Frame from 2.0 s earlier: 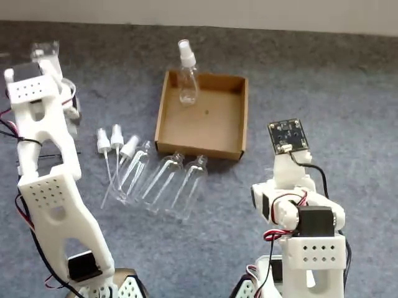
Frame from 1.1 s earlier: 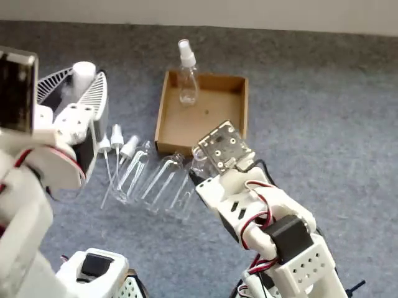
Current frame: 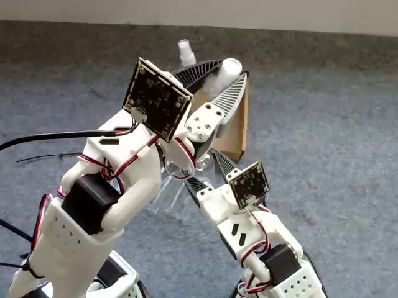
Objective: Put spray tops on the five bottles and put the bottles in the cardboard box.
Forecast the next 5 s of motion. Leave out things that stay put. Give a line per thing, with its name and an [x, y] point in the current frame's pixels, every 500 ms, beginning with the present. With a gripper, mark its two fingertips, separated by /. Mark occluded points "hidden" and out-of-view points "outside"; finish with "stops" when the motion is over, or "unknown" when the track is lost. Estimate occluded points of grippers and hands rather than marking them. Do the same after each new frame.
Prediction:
clear plastic bottle: [205, 176] [209, 174] [210, 172] [209, 172] [209, 172] [208, 172] [208, 171] [208, 169] [207, 166] [188, 123] [181, 104]
white spray top with tube: [221, 90] [222, 104] [214, 128] [209, 141] [207, 144] [206, 147] [207, 150] [207, 145] [207, 141] [186, 100] [178, 82]
left gripper: [223, 60]/[247, 73] [222, 77]/[243, 90] [212, 109]/[230, 118] [206, 125]/[223, 132] [196, 126]/[216, 131] [186, 104]/[212, 112] [183, 122]/[194, 125] [151, 123]/[163, 125] [119, 124]/[131, 125] [103, 136]/[114, 136] [96, 140]/[107, 140]
right gripper: [185, 176]/[211, 148] [189, 171]/[218, 149] [191, 169]/[220, 150] [191, 169]/[220, 149] [190, 166]/[218, 145] [189, 164]/[217, 146] [189, 163]/[217, 146] [189, 158]/[218, 143] [188, 154]/[219, 140] [169, 114]/[199, 101] [163, 95]/[191, 83]

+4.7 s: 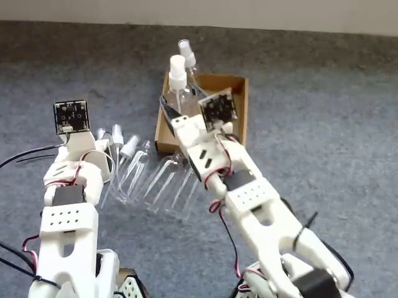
right gripper: [162, 97]/[192, 85] [163, 93]/[191, 82] [164, 90]/[190, 80] [162, 88]/[189, 79] [163, 88]/[189, 79] [164, 90]/[190, 81] [166, 91]/[191, 82] stops

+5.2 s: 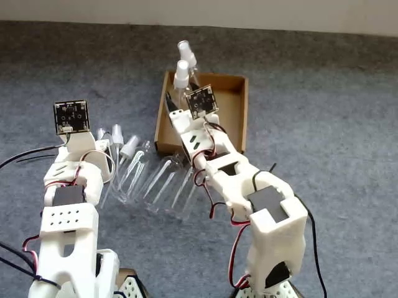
white spray top with tube: [181, 84] [188, 84] stops
clear plastic bottle: [188, 189] [188, 189] [188, 189] [188, 189] [188, 189] [189, 192] [235, 191] [307, 200] [326, 203] hidden hidden
right gripper: [167, 92]/[192, 84] [174, 101]/[200, 94] [179, 108]/[207, 100] [186, 149]/[213, 143] [183, 177]/[209, 175] [182, 181]/[205, 184] [226, 181]/[248, 182] [299, 187]/[321, 192] [318, 189]/[340, 196] [322, 186]/[343, 193] [323, 188]/[344, 196]

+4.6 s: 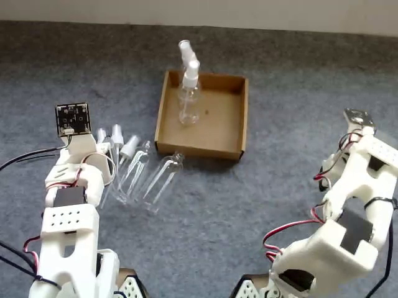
clear plastic bottle: hidden hidden hidden hidden hidden hidden [306, 154] [251, 145] [216, 148] [218, 161] [221, 174]
left gripper: [98, 143]/[108, 143] [98, 143]/[108, 143] [98, 143]/[108, 143] [98, 143]/[108, 143] [98, 143]/[108, 143] [98, 143]/[108, 143] [97, 147]/[107, 147] [115, 154]/[135, 159] [117, 156]/[146, 163] [101, 150]/[135, 156] [84, 145]/[123, 148]
right gripper: [323, 185]/[344, 192] [323, 189]/[344, 196] [324, 193]/[345, 200] [324, 196]/[345, 204] [319, 206]/[340, 213] [319, 196]/[340, 203] [300, 150]/[328, 156] [234, 129]/[265, 125] [197, 138]/[228, 128] [202, 156]/[231, 144] [206, 173]/[234, 161]

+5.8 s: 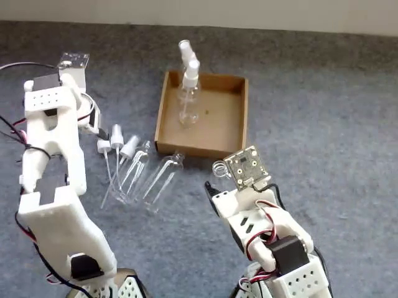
clear plastic bottle: [223, 183] [223, 183] [222, 182] [220, 181] [207, 180] [203, 181] [204, 183] [204, 183] [204, 183] [207, 182] [209, 182]
white spray top with tube: [106, 154] [104, 155] [89, 142] [85, 127] [135, 116] [186, 106] [218, 102] [222, 96] [220, 130] [214, 149] [210, 161]
left gripper: [78, 137]/[106, 137] [90, 139]/[108, 138] [80, 119]/[96, 118] [77, 96]/[95, 96] [129, 87]/[151, 95] [182, 79]/[206, 90] [216, 78]/[239, 89] [220, 72]/[243, 83] [218, 113]/[234, 120] [209, 137]/[226, 146] [198, 142]/[218, 151]
right gripper: [206, 183]/[234, 168] [206, 183]/[234, 168] [206, 182]/[234, 167] [203, 180]/[231, 165] [191, 178]/[216, 161] [185, 177]/[210, 160] [185, 177]/[211, 160] [185, 177]/[211, 160] [185, 178]/[211, 160] [189, 176]/[216, 159] [191, 176]/[219, 158]

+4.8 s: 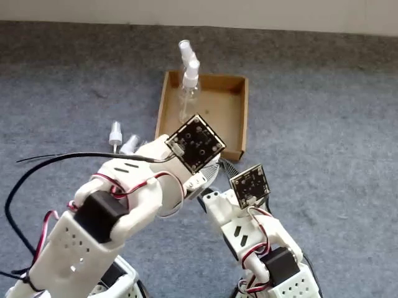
clear plastic bottle: [209, 182] [209, 182] [209, 182] [209, 182] [209, 182] [210, 182] [211, 183] [210, 181] [210, 172] [204, 133] [183, 110]
white spray top with tube: [210, 160] [209, 163] [209, 163] [208, 164] [208, 164] [208, 165] [209, 166] [208, 168] [208, 161] [202, 121] [180, 97]
left gripper: [204, 152]/[220, 161] [194, 133]/[217, 141] [206, 132]/[221, 138] [213, 126]/[227, 131] [206, 124]/[218, 129] [199, 133]/[210, 138] [190, 136]/[201, 141] [165, 131]/[176, 135] [133, 131]/[145, 134] [88, 152]/[98, 151] [86, 156]/[96, 155]
right gripper: [191, 176]/[219, 158] [191, 176]/[219, 158] [191, 176]/[219, 158] [191, 173]/[219, 159] [191, 172]/[219, 158] [191, 173]/[219, 160] [192, 175]/[218, 160] [192, 174]/[217, 158] [191, 164]/[217, 147] [183, 123]/[214, 107] [164, 104]/[194, 89]

